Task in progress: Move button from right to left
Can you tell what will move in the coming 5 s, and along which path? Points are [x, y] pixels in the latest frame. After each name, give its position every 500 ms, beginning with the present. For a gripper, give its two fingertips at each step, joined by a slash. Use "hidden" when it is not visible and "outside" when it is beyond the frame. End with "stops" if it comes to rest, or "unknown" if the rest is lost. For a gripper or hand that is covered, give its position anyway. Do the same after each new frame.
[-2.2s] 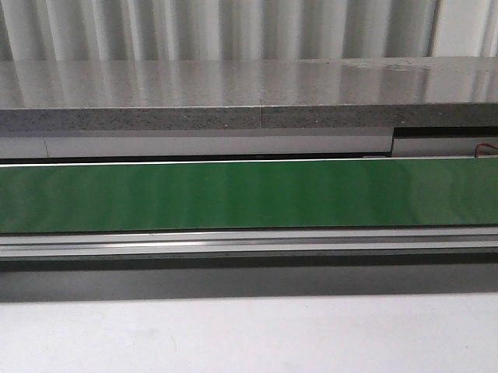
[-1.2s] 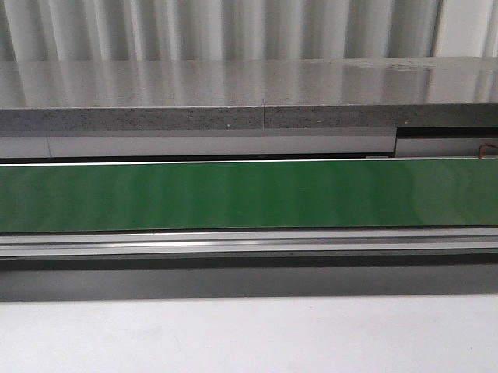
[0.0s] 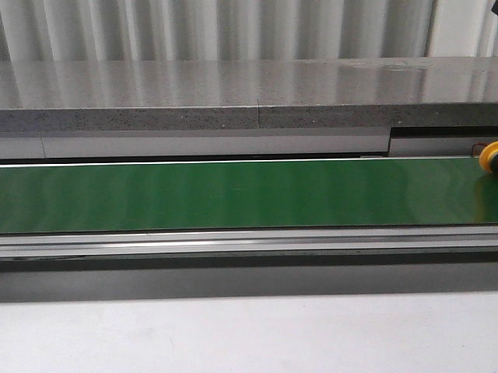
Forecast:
push button with yellow cap and blue base: [491, 161] [480, 171] [464, 174] [434, 175] [406, 175] [378, 176] [348, 177] [319, 178] [290, 178] [261, 179] [231, 180]
robot's left gripper: outside outside outside outside outside outside outside outside [46, 129]/[110, 122] [184, 161]/[249, 158] [210, 201]/[272, 200]

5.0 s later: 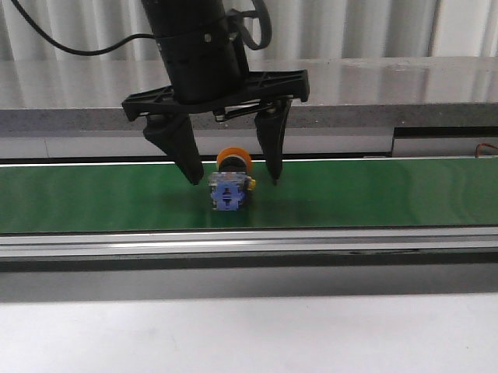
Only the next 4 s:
push button with yellow cap and blue base: [231, 180] [199, 149] [166, 119] [79, 99] hidden hidden hidden hidden hidden
robot's left gripper: [210, 201]/[272, 200] [211, 218]/[245, 219] [186, 158]/[219, 159] [62, 131]/[91, 135] outside outside outside outside outside

